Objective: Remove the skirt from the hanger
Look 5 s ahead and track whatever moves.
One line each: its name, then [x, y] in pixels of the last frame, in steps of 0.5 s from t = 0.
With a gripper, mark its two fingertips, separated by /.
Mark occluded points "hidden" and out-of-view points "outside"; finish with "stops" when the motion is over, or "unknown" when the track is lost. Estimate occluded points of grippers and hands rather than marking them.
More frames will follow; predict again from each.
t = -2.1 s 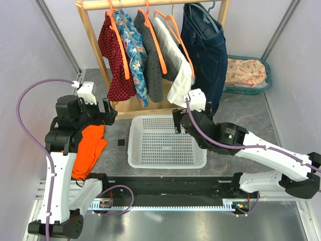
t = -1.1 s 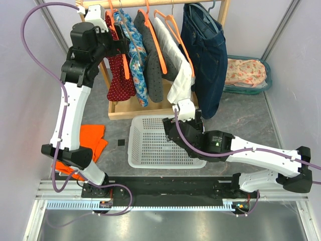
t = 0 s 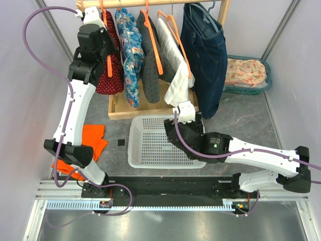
red polka-dot skirt: [109, 55] [109, 58] [103, 69] [113, 87] [127, 106] [128, 109] [176, 123] [195, 133] [166, 134] [183, 130] [167, 129]
orange plastic hanger: [106, 38] [102, 40] [94, 51] [104, 72] [118, 85] [119, 88] [114, 86] [102, 76] [89, 65] [91, 61] [97, 52]
robot's left gripper: [110, 40]/[111, 40] [107, 36]/[108, 36] [97, 59]/[98, 59] [98, 109]/[99, 110] [108, 108]/[109, 109] [110, 109]/[111, 109] [108, 103]/[109, 103] [103, 97]/[104, 97] [77, 91]/[78, 92] [94, 76]/[96, 76] [100, 59]/[101, 59]
robot's right gripper: [170, 127]/[190, 121] [171, 127]/[190, 122] [171, 125]/[191, 120] [141, 117]/[160, 107] [121, 124]/[138, 110] [130, 117]/[130, 117] [214, 89]/[214, 89] [182, 104]/[182, 104] [177, 105]/[177, 105] [179, 97]/[179, 97] [157, 102]/[157, 102]

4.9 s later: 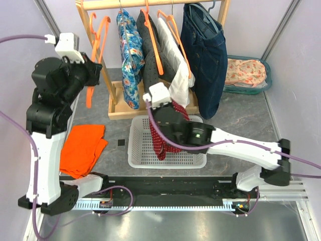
red polka-dot skirt: [168, 128] [165, 134] [166, 137] [167, 138] stops
blue floral skirt: [130, 57] [129, 56] [129, 56] [129, 56] [129, 56] [129, 56] [129, 56] [130, 53] [128, 51] [122, 65] [119, 85]
orange plastic hanger: [97, 54] [100, 39] [100, 35] [99, 37] [97, 39] [98, 38] stops
gray hanger: [126, 38] [125, 38] [126, 38] [125, 38] [125, 38] [125, 38] [126, 38] [126, 37] [122, 36] [114, 46] [108, 64]
robot's left gripper: [99, 64]/[101, 64] [103, 46]/[104, 45] [102, 40]/[103, 40] [93, 47]/[109, 43] [72, 32]/[95, 28] [114, 33]/[136, 30] [117, 38]/[138, 35] [127, 40]/[128, 40] [121, 31]/[121, 31] [109, 60]/[109, 60] [99, 85]/[99, 85]
robot's right gripper: [159, 100]/[159, 100] [170, 116]/[170, 116] [178, 131]/[178, 131] [182, 132]/[188, 130] [182, 128]/[195, 125] [177, 128]/[193, 124] [181, 125]/[198, 122] [180, 119]/[197, 116] [182, 119]/[195, 117] [168, 115]/[187, 109] [131, 109]/[148, 103]

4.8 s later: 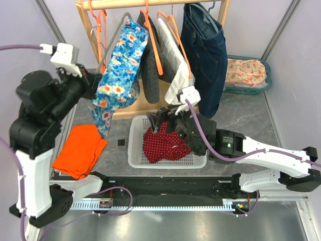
blue floral skirt: [119, 78] [119, 91] [120, 95] [120, 99] [116, 95] [160, 91] [194, 134] [168, 141] [164, 132] [163, 134] [161, 139]
orange plastic hanger: [100, 38] [100, 38] [99, 38] [100, 38] [100, 38] [100, 38] [101, 38] [101, 38] [100, 36] [102, 32] [102, 35]
gray hanger: [108, 56] [107, 72] [108, 75] [110, 76] [115, 70] [117, 68] [117, 60] [109, 58] [102, 52] [106, 45] [110, 41]
robot's left gripper: [102, 74]/[102, 74] [99, 91]/[99, 91] [100, 92]/[100, 92] [102, 93]/[102, 93] [106, 87]/[106, 87] [109, 84]/[109, 84] [110, 75]/[110, 75] [105, 74]/[105, 74] [93, 78]/[93, 78] [100, 64]/[100, 64] [111, 56]/[111, 56]
robot's right gripper: [147, 113]/[167, 106] [135, 93]/[148, 91] [122, 96]/[129, 96] [120, 89]/[121, 89] [134, 92]/[134, 92] [212, 77]/[212, 77] [167, 90]/[167, 90] [163, 91]/[163, 91] [156, 77]/[156, 77] [151, 80]/[151, 80] [170, 126]/[170, 126]

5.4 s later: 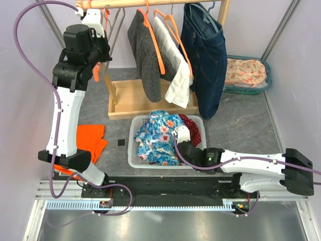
red polka-dot skirt: [172, 139] [170, 143] [169, 145] [169, 147] [169, 147] [169, 147] [169, 147] [169, 147] [170, 146] [170, 146] [174, 142]
blue floral skirt: [160, 139] [157, 144] [156, 146] [158, 149] [158, 149] [158, 149] [158, 149] [158, 149] [160, 148] [161, 148] [166, 142]
gray dotted skirt: [150, 57] [150, 57] [150, 57] [150, 57] [150, 57] [149, 56] [147, 56] [146, 56] [142, 61] [139, 66] [136, 66]
orange plastic hanger: [152, 36] [152, 36] [152, 36] [152, 36] [152, 36] [150, 37] [146, 37] [144, 36] [141, 37] [138, 38] [136, 38]
white plastic basket: [167, 142] [165, 147] [163, 149] [163, 149] [163, 149] [163, 149] [163, 149] [163, 149] [163, 149] [163, 148] [168, 143]
robot's left gripper: [109, 47]/[109, 47] [113, 40]/[113, 40] [102, 40]/[119, 41] [99, 35]/[122, 38] [129, 33]/[151, 38] [137, 38]/[156, 41] [138, 43]/[149, 45] [139, 44]/[141, 45] [137, 44]/[139, 44] [133, 39]/[135, 39] [127, 42]/[129, 43]
robot's right gripper: [177, 150]/[177, 150] [168, 162]/[168, 162] [165, 165]/[168, 163] [155, 153]/[169, 142] [156, 131]/[172, 121] [160, 140]/[165, 137] [163, 149]/[165, 148] [151, 124]/[163, 119] [163, 137]/[165, 136] [172, 145]/[175, 145] [176, 138]/[188, 137]

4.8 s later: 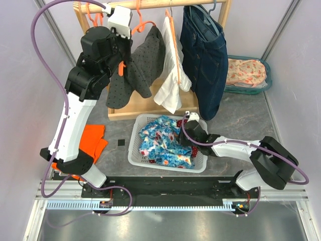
gray dotted skirt: [136, 69] [136, 63] [136, 61] [137, 58] [141, 50] [130, 65] [128, 73] [128, 75] [186, 78] [238, 105] [164, 106]
gray hanger: hidden [110, 43] hidden hidden [111, 34] [108, 40] [107, 41] [108, 34] [109, 34] [110, 33] [111, 35]
orange plastic hanger: [136, 39] [136, 36] [135, 35] [135, 33] [137, 25] [125, 39] [123, 46] [120, 47] [124, 48] stops
white skirt: [172, 68] [173, 70] [169, 69] [162, 67] [167, 56] [168, 74] [167, 62] [171, 65] [168, 59] [166, 60] [165, 62]
light orange hanger with metal hook: [174, 44] [175, 46] [172, 46] [166, 45] [167, 35] [170, 45] [169, 42] [170, 45] [171, 40] stops
denim skirt on blue hanger: [206, 59] [204, 59] [203, 59] [201, 58] [197, 53] [198, 58] stops
robot's left gripper: [130, 40]/[132, 41] [125, 41]/[127, 41] [132, 32]/[134, 33] [128, 30]/[131, 31] [135, 24]/[137, 25] [118, 41]/[121, 42] [113, 47]/[115, 48] [111, 51]/[113, 51] [111, 51]/[114, 52] [110, 48]/[113, 48] [109, 48]/[112, 48]
robot's right gripper: [178, 139]/[180, 139] [173, 119]/[188, 117] [178, 128]/[192, 125] [178, 127]/[192, 124] [179, 125]/[193, 123] [170, 117]/[185, 112] [130, 108]/[147, 93] [131, 100]/[131, 100] [205, 44]/[205, 44] [224, 45]/[224, 45] [187, 67]/[187, 67]

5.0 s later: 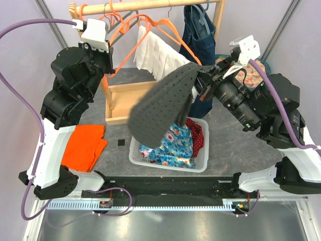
gray dotted skirt: [165, 104] [163, 128] [163, 126] [165, 127] [164, 137] stops
orange plastic hanger: [97, 42] [95, 42] [91, 43] [92, 41] [90, 35] [90, 34] [89, 33] [89, 30] [91, 31] stops
gray hanger: [111, 35] [113, 36] [111, 36] [110, 35] [106, 31] stops
orange plastic hanger: [124, 47] [120, 43] [122, 40] [123, 37] [119, 32] [122, 33] [125, 33] stops
wooden clothes rack: [148, 62] [148, 62] [148, 62] [148, 61] [146, 59] [145, 59] stops
white skirt: [166, 62] [164, 59] [164, 62] [166, 61] [160, 66] [159, 67] [158, 68] [158, 63] stops
light orange hanger with metal hook: [173, 39] [170, 40] [170, 42] [169, 42] [164, 43] [162, 43] [161, 43] stops
robot's left gripper: [110, 47]/[112, 48] [105, 47]/[108, 47] [113, 39]/[115, 39] [114, 35]/[116, 35] [112, 34]/[114, 34] [120, 42]/[122, 42] [114, 32]/[116, 33] [117, 35]/[119, 36] [100, 31]/[125, 40] [101, 19]/[131, 28] [151, 36]/[172, 48]
robot's right gripper: [187, 67]/[187, 67] [170, 86]/[170, 86] [179, 90]/[179, 90] [192, 90]/[192, 90] [175, 138]/[175, 138] [175, 139]/[175, 139] [178, 138]/[178, 138] [182, 138]/[182, 138] [179, 144]/[192, 140] [184, 119]/[201, 115] [172, 118]/[173, 117]

